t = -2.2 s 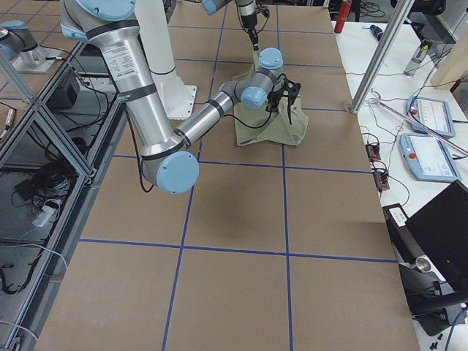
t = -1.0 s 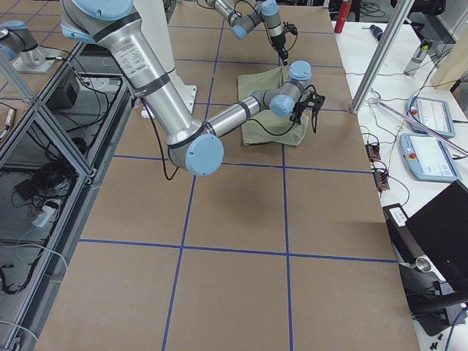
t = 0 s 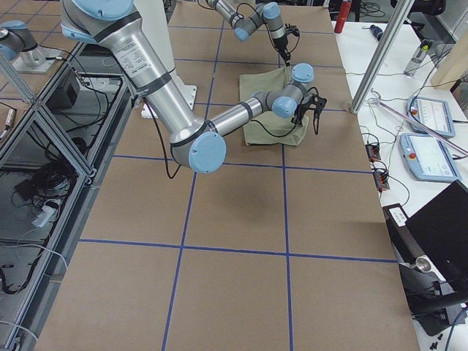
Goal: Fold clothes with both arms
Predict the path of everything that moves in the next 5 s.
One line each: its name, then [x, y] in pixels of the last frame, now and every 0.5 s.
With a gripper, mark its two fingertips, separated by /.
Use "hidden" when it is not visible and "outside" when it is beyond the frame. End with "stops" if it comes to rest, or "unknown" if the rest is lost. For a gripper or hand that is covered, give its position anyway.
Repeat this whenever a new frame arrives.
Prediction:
olive green shirt: [272, 110] [272, 110] [272, 111] [272, 111] [272, 111] [272, 111] [272, 111] [268, 114] [256, 121] [245, 128] [233, 134]
robot's left gripper: [287, 66]/[287, 66] [286, 66]/[288, 67] [284, 62]/[289, 68] [284, 60]/[289, 65] stops
robot's right gripper: [299, 123]/[299, 124] [299, 118]/[297, 121] [301, 115]/[295, 128] [277, 119]/[271, 135] [257, 130]/[251, 145] [254, 135]/[250, 148] [254, 137]/[250, 148] [252, 142]/[252, 143] [241, 144]/[241, 145] [211, 148]/[210, 148] [175, 149]/[175, 149]

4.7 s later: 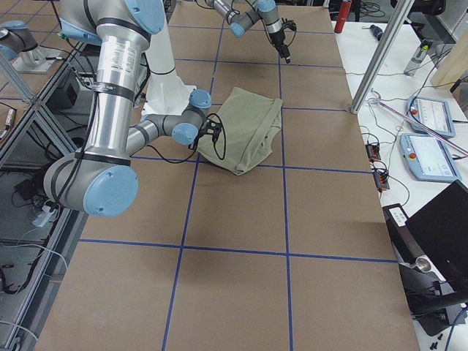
olive green shirt: [241, 131] [229, 136] [224, 137] [224, 137] [224, 137] [224, 137] [224, 137] [224, 137] [224, 137] [224, 137] [234, 129]
robot's left gripper: [283, 59]/[288, 64] [282, 57]/[287, 62] [274, 61]/[278, 66] [245, 76]/[250, 81] [223, 88]/[229, 94] [222, 91]/[229, 97] [223, 93]/[230, 98] [225, 94]/[230, 99] [227, 97]/[230, 99] [233, 96]/[233, 96] [252, 89]/[252, 89]
robot's right gripper: [196, 148]/[196, 148] [171, 148]/[170, 150] [189, 134]/[185, 146] [224, 116]/[218, 133] [233, 115]/[227, 132] [234, 115]/[228, 133] [234, 116]/[228, 133] [234, 116]/[228, 133] [235, 116]/[229, 133] [237, 116]/[230, 133] [239, 116]/[233, 133]

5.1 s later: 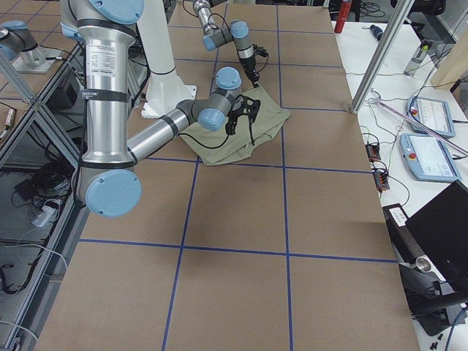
olive green shirt: [236, 127] [250, 120] [263, 114] [271, 111] [274, 111] stops
robot's left gripper: [256, 87]/[256, 87] [275, 84]/[275, 84] [292, 82]/[292, 83] [309, 87]/[309, 87] [317, 89]/[317, 89] [317, 85]/[321, 88] [311, 75]/[316, 79] [295, 60]/[298, 65] [282, 52]/[284, 56] [277, 53]/[278, 57] [275, 55]/[276, 59]
robot's right gripper: [240, 116]/[234, 133] [244, 111]/[238, 129] [246, 110]/[240, 128] [247, 108]/[241, 126] [247, 108]/[242, 126] [250, 106]/[244, 124] [251, 109]/[246, 127] [246, 108]/[243, 123] [242, 107]/[240, 118] [237, 112]/[236, 122] [233, 116]/[232, 126]

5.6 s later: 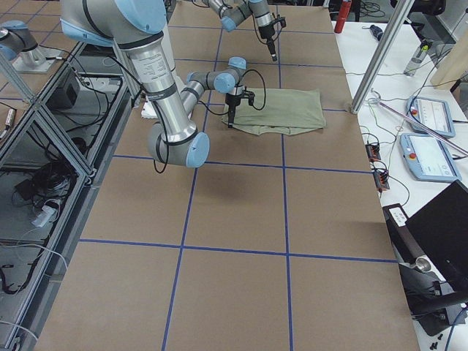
robot's right gripper: [230, 119]/[230, 128] [232, 121]/[231, 131] [232, 132]/[232, 142] [240, 122]/[241, 133] [254, 108]/[257, 120] [262, 108]/[266, 119] [265, 113]/[269, 121] [269, 116]/[272, 123] stops

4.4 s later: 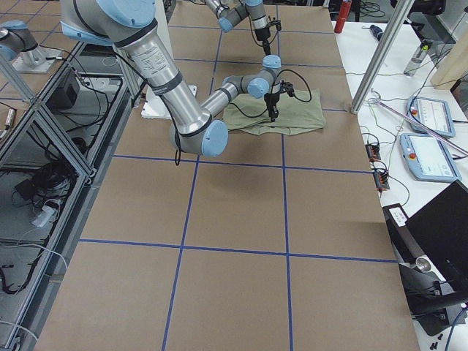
robot's left gripper: [269, 58]/[270, 63] [269, 58]/[270, 63] [269, 58]/[270, 63] [269, 58]/[270, 63] [269, 58]/[270, 63] [269, 58]/[270, 63] [269, 57]/[270, 62] [270, 54]/[270, 59] [269, 50]/[270, 53] stops
robot's right gripper: [271, 117]/[273, 122] [270, 118]/[272, 121] [270, 119]/[271, 121] [269, 119]/[270, 121] [271, 122]/[271, 122] [268, 132]/[268, 132] [267, 131]/[269, 135] [276, 120]/[280, 132] [289, 123]/[295, 134] [294, 126]/[300, 136] [295, 127]/[301, 137]

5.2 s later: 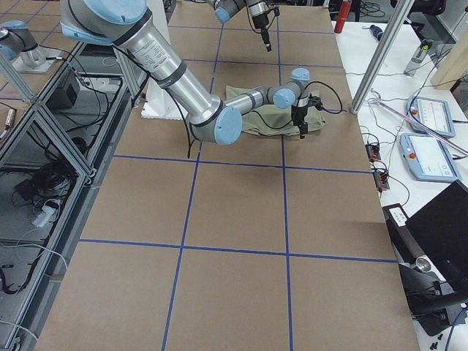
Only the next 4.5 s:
robot's left gripper: [269, 49]/[269, 52] [269, 49]/[269, 52] [265, 52]/[267, 55] [238, 71]/[245, 73] [228, 82]/[236, 85] [229, 84]/[236, 88] [227, 87]/[233, 91] [229, 88]/[234, 92] stops
robot's right gripper: [296, 129]/[303, 139] [304, 140]/[312, 150] [304, 128]/[311, 140] [286, 112]/[290, 127] [275, 104]/[277, 119] [273, 106]/[275, 120] [273, 107]/[275, 122] stops

